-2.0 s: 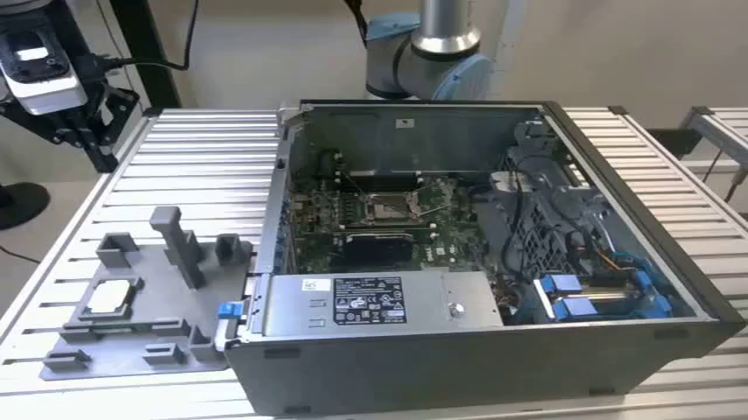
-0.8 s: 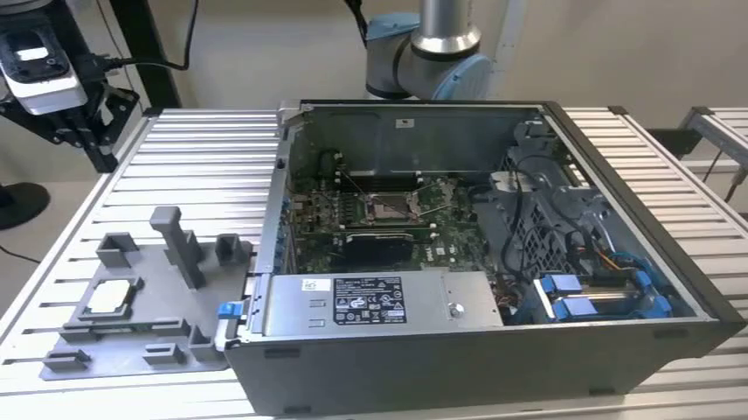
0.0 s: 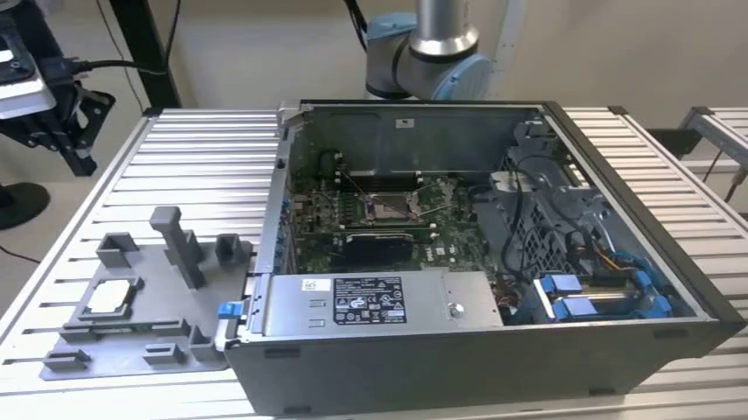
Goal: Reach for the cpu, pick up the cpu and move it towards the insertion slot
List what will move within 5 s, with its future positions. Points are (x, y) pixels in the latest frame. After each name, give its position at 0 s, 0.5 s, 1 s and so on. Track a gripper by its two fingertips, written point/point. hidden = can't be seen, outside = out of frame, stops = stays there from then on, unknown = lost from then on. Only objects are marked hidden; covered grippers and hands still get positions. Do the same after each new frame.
gripper: (86, 167)/(86, 167) (67, 175)/(67, 175) (53, 188)/(53, 188) (50, 190)/(50, 190) (49, 190)/(49, 190) (48, 190)/(48, 190) (47, 190)/(47, 190) (47, 190)/(47, 190) (50, 196)/(50, 196) (52, 202)/(52, 202) (56, 208)/(56, 208)

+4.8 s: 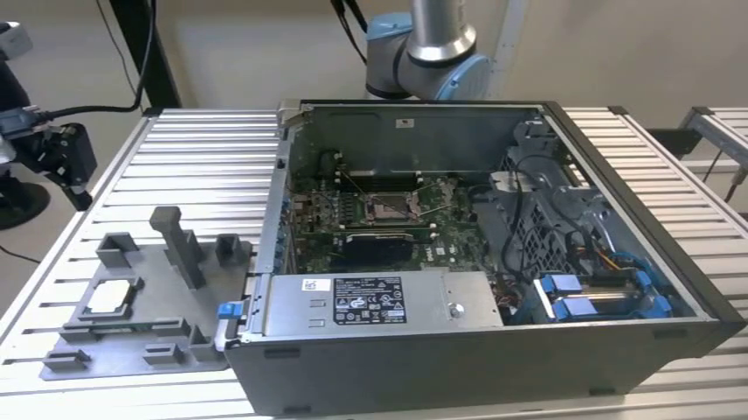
gripper: (54, 205)/(54, 205) (58, 211)/(58, 211) (62, 217)/(62, 217) (64, 225)/(64, 225) (66, 232)/(66, 232) (69, 239)/(69, 239) (74, 246)/(74, 246) (79, 251)/(79, 251) (82, 256)/(82, 256) (85, 260)/(85, 260) (87, 263)/(87, 263)

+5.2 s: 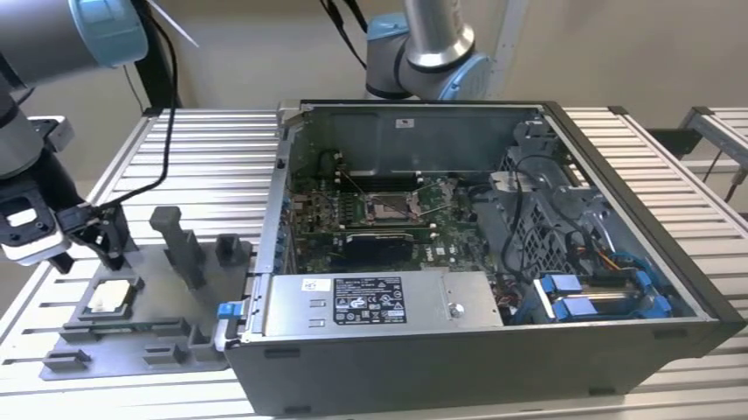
gripper: (87, 265)/(87, 265) (119, 263)/(46, 267) (122, 267)/(49, 271) (124, 272)/(52, 276) (126, 279)/(55, 283) (130, 283)/(59, 287) (131, 285)/(61, 289) (131, 287)/(62, 291) (133, 288)/(63, 292) (133, 288)/(63, 292) (103, 295)/(103, 295)

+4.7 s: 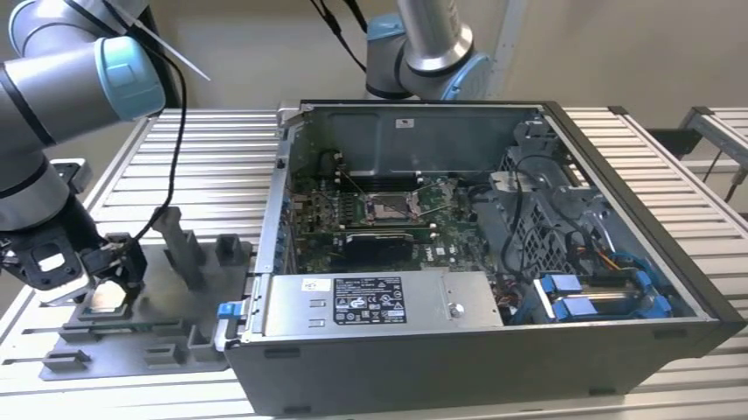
square silver CPU chip: (110, 296) (105, 292) (101, 287) (96, 283) (91, 278) (83, 269) (75, 259) (66, 248) (56, 236) (46, 224) (36, 214)
gripper: (133, 288)/(63, 292) (103, 295)/(103, 295) (103, 295)/(103, 295) (96, 287)/(96, 287) (91, 278)/(91, 278) (86, 271)/(86, 271) (78, 260)/(78, 260) (69, 248)/(69, 248) (60, 235)/(60, 235) (50, 221)/(50, 221) (42, 211)/(42, 211)

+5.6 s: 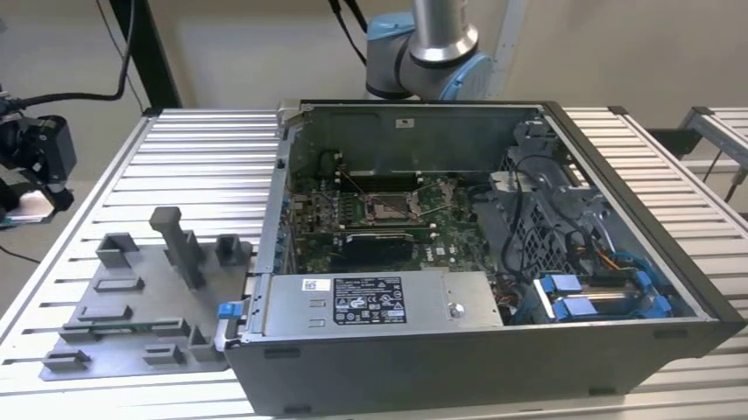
square silver CPU chip: (30, 208) (27, 204) (24, 200) (22, 197) (20, 194) (19, 192) (18, 191) (18, 189) (18, 189) (19, 189) (35, 189)
gripper: (38, 204)/(38, 204) (34, 200)/(34, 200) (32, 197)/(32, 197) (30, 194)/(30, 194) (29, 192)/(29, 192) (26, 189)/(26, 189) (24, 186)/(24, 186) (24, 186)/(24, 186) (24, 186)/(24, 186) (25, 185)/(25, 185) (40, 185)/(40, 185)

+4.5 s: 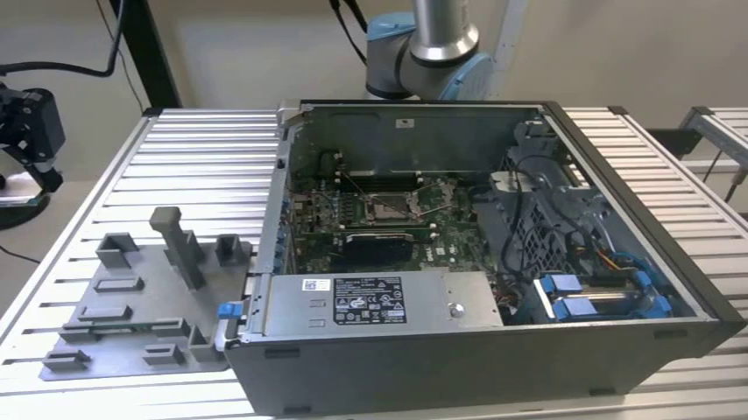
square silver CPU chip: (19, 189) (35, 189) (55, 189) (79, 187) (102, 186) (126, 185) (150, 184) (174, 183) (198, 182) (220, 182) (242, 181)
gripper: (25, 185)/(25, 185) (40, 185)/(40, 185) (62, 185)/(62, 185) (84, 185)/(84, 185) (107, 185)/(107, 185) (130, 184)/(130, 184) (153, 184)/(153, 184) (176, 184)/(176, 184) (199, 183)/(199, 183) (221, 183)/(221, 183) (242, 183)/(242, 183)

